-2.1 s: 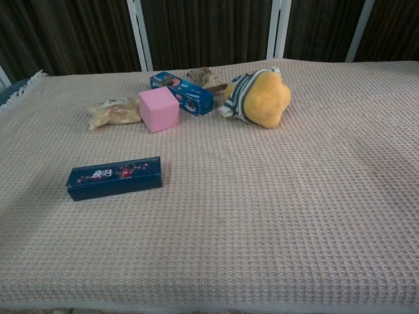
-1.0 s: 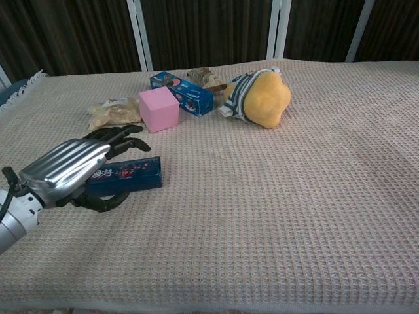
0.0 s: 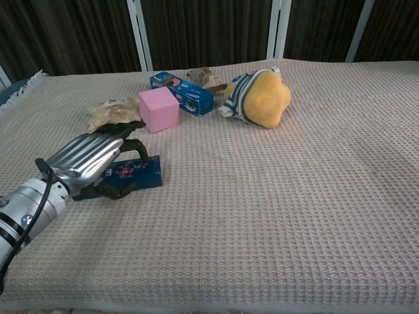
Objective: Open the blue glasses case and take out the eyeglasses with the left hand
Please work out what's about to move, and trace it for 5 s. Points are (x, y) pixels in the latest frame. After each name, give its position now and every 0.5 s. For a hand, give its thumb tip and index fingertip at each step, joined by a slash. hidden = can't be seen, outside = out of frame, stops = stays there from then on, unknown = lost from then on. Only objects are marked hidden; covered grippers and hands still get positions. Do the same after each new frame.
blue glasses case: (115, 177) (115, 177) (115, 177) (114, 175) (113, 173) (112, 171) (109, 167) (110, 166) (110, 166) (110, 167) (106, 171)
left robot hand: (136, 183)/(145, 162) (135, 181)/(145, 164) (137, 179)/(145, 164) (135, 177)/(143, 164) (134, 172)/(140, 163) (131, 160)/(135, 154) (126, 145)/(131, 136) (119, 136)/(132, 111) (69, 160)/(90, 151) (68, 175)/(88, 167) (56, 188)/(73, 180)

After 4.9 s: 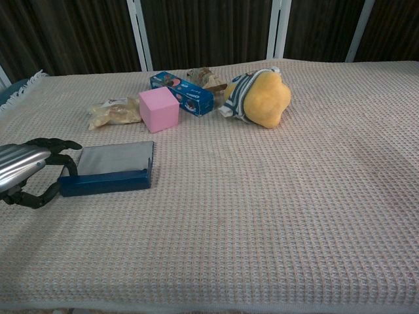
blue glasses case: (108, 169) (100, 178) (86, 201) (92, 220) (113, 218) (133, 205) (138, 201) stops
wire-frame eyeglasses: hidden hidden (108, 203) (116, 202) (129, 195) (133, 187) stops
left robot hand: (58, 185)/(75, 177) (47, 199)/(64, 191) (74, 228)/(94, 222) (113, 226)/(131, 224) (138, 204)/(154, 199) (140, 183)/(156, 174) (137, 170)/(155, 150) (132, 171)/(147, 153) (129, 171)/(142, 155) (128, 172)/(140, 159) (128, 173)/(138, 162)

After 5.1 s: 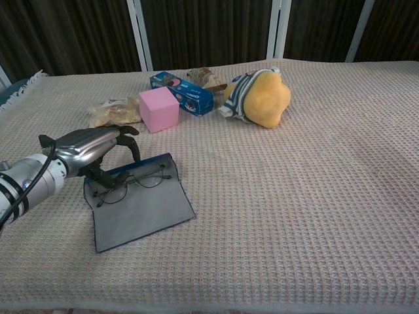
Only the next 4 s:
blue glasses case: (137, 201) (134, 201) (132, 195) (128, 183) (126, 172) (124, 163) (119, 153) stops
wire-frame eyeglasses: (132, 185) (132, 184) (133, 177) (133, 167) (140, 178) (156, 208) stops
left robot hand: (128, 173)/(138, 162) (128, 172)/(138, 162) (129, 165)/(138, 155) (128, 151)/(137, 142) (125, 141)/(134, 132) (123, 132)/(131, 124) (115, 129)/(121, 111) (85, 139)/(97, 95) (49, 135)/(70, 78)

